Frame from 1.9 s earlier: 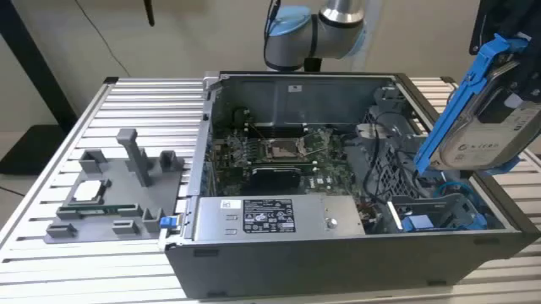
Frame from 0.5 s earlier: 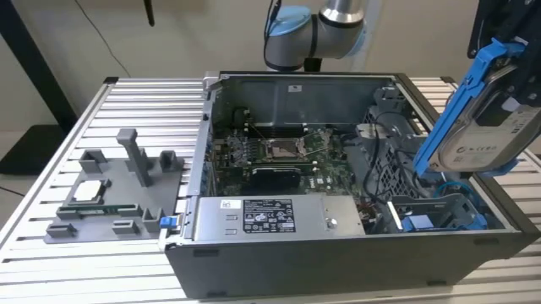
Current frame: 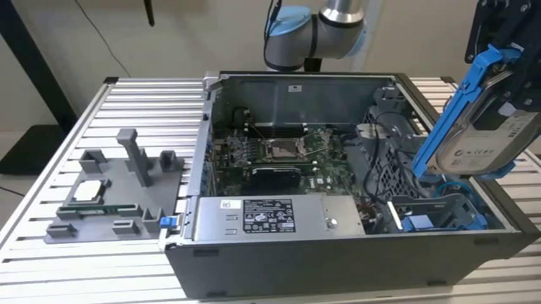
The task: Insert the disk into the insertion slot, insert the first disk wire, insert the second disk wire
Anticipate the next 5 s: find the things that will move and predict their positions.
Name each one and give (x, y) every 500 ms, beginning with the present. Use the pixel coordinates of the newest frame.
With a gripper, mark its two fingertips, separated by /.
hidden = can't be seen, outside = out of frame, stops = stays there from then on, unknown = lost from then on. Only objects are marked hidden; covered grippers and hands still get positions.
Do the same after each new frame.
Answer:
hard disk in blue caddy: (489, 117) (487, 122) (485, 126) (483, 129) (481, 133) (478, 136) (477, 140) (476, 141) (475, 142) (473, 145) (471, 149)
gripper: (478, 118)/(478, 118) (475, 122)/(475, 122) (473, 126)/(473, 126) (470, 130)/(470, 130) (468, 133)/(468, 133) (466, 136)/(466, 136) (464, 140)/(464, 140) (463, 141)/(463, 141) (463, 142)/(463, 142) stops

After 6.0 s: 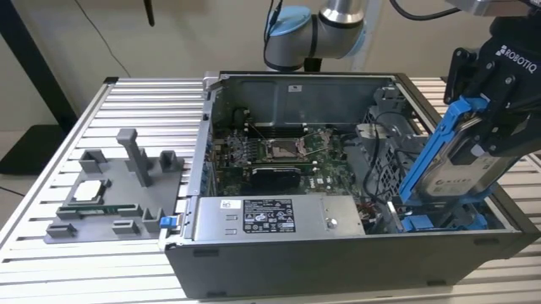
hard disk in blue caddy: (467, 155) (463, 159) (460, 163) (457, 166) (456, 168) (453, 170) (451, 172) (446, 177) (442, 181) stops
gripper: (455, 153)/(455, 153) (454, 156)/(454, 156) (451, 161)/(451, 161) (449, 165)/(449, 165) (448, 166)/(448, 166) (446, 167)/(446, 167) (444, 169)/(444, 169) (439, 174)/(439, 174) (436, 178)/(436, 178) stops

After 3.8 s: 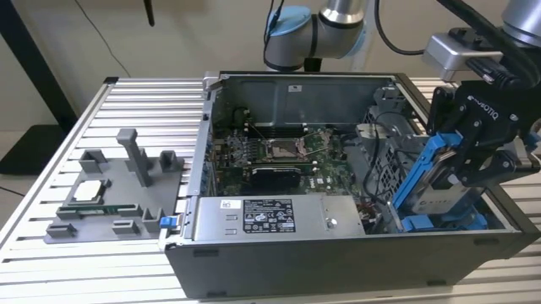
hard disk in blue caddy: (443, 181) (441, 182) (440, 183) (440, 183) (438, 188) (433, 201) (428, 214) (425, 222) stops
gripper: (437, 176)/(437, 176) (435, 180)/(435, 180) (435, 180)/(435, 180) (435, 180)/(435, 180) (423, 150)/(460, 202) (423, 150)/(460, 202) (424, 149)/(461, 200) (425, 146)/(463, 198) (426, 144)/(464, 196) (423, 139)/(459, 189) (420, 134)/(455, 181)

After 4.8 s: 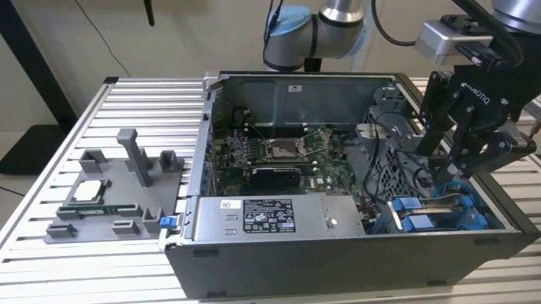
gripper: (421, 136)/(457, 184) (419, 131)/(454, 178) (424, 131)/(459, 177) (427, 132)/(463, 178) (432, 144)/(455, 175) (439, 163)/(439, 163) (438, 163)/(438, 163) (438, 163)/(438, 163) (439, 163)/(439, 163) (441, 165)/(441, 165) (443, 170)/(443, 170)

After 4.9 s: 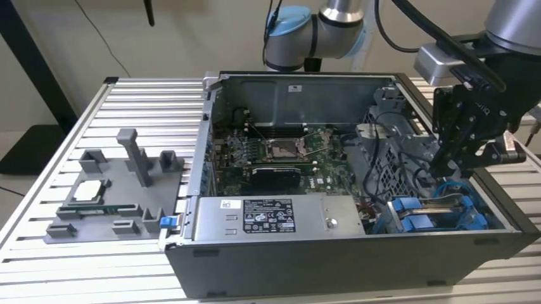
gripper: (443, 169)/(443, 169) (446, 172)/(446, 172) (449, 174)/(449, 174) (450, 178)/(450, 178) (451, 182)/(451, 182) (452, 184)/(452, 184) (453, 187)/(453, 187) (451, 189)/(451, 189) stops

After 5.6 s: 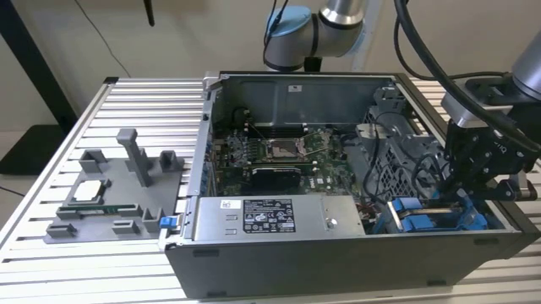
gripper: (450, 193)/(450, 193) (450, 192)/(450, 192) (450, 193)/(450, 193) (449, 193)/(449, 193) (448, 196)/(448, 196) (437, 167)/(470, 217) (442, 160)/(477, 210) (446, 155)/(482, 205) (446, 155)/(482, 205) (447, 151)/(484, 202) (447, 145)/(483, 194)

